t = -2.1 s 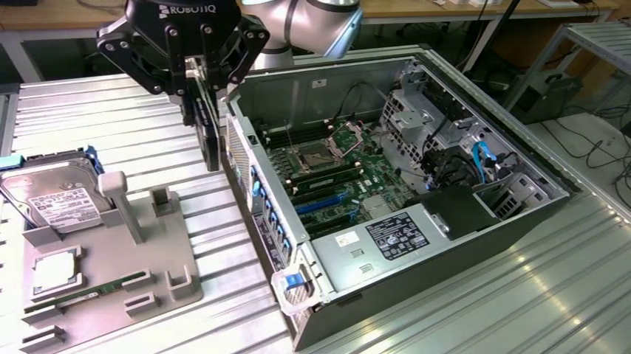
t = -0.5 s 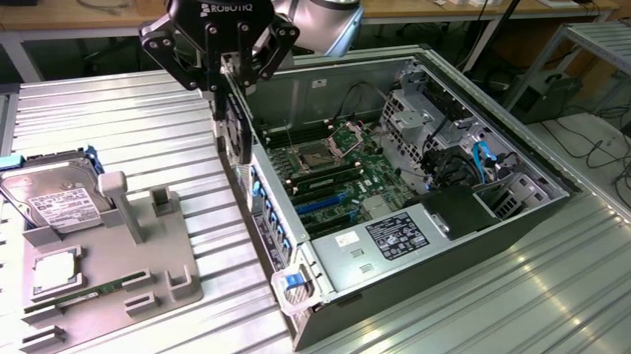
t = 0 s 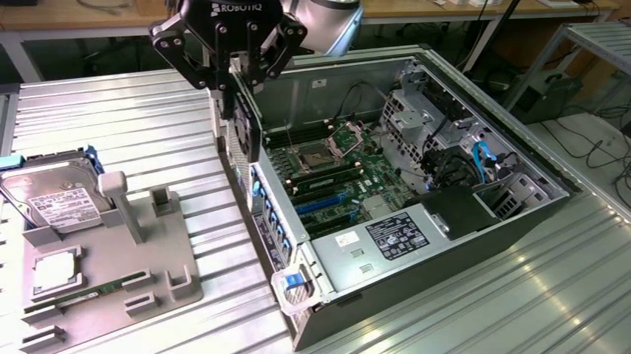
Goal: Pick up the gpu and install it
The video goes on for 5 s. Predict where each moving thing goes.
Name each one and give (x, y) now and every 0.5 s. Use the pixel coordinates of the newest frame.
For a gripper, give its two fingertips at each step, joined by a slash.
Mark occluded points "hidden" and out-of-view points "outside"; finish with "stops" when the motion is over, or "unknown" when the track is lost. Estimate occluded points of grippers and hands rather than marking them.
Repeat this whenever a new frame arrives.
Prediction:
graphics card with fan: (243, 106) (249, 105) (256, 103) (264, 102) (271, 101) (279, 100) (286, 100) (293, 99) (301, 97) (308, 96) (315, 95)
gripper: (246, 110)/(230, 113) (253, 109)/(237, 112) (260, 108)/(244, 111) (266, 107)/(251, 110) (272, 106)/(257, 109) (279, 105)/(264, 108) (286, 104)/(271, 107) (293, 103)/(279, 106) (302, 102)/(288, 105) (310, 101)/(296, 104) (315, 100)/(301, 103)

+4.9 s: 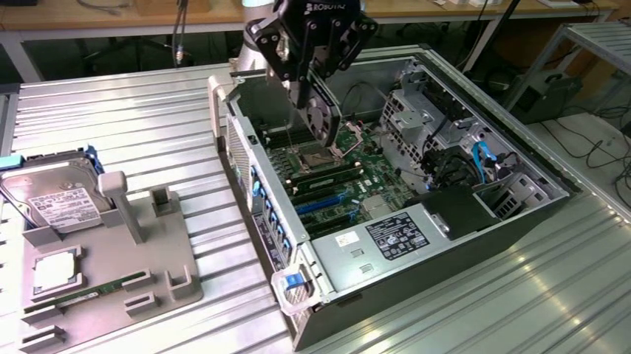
graphics card with fan: (314, 95) (318, 94) (324, 92) (329, 89) (335, 85) (341, 82) (352, 80) (362, 78) (371, 76) (375, 74) (377, 74)
gripper: (314, 100)/(301, 103) (320, 100)/(307, 102) (325, 96)/(312, 98) (330, 92)/(318, 95) (339, 90)/(326, 93) (349, 88)/(337, 90) (359, 85)/(348, 87) (368, 83)/(357, 85) (376, 82)/(366, 83) stops

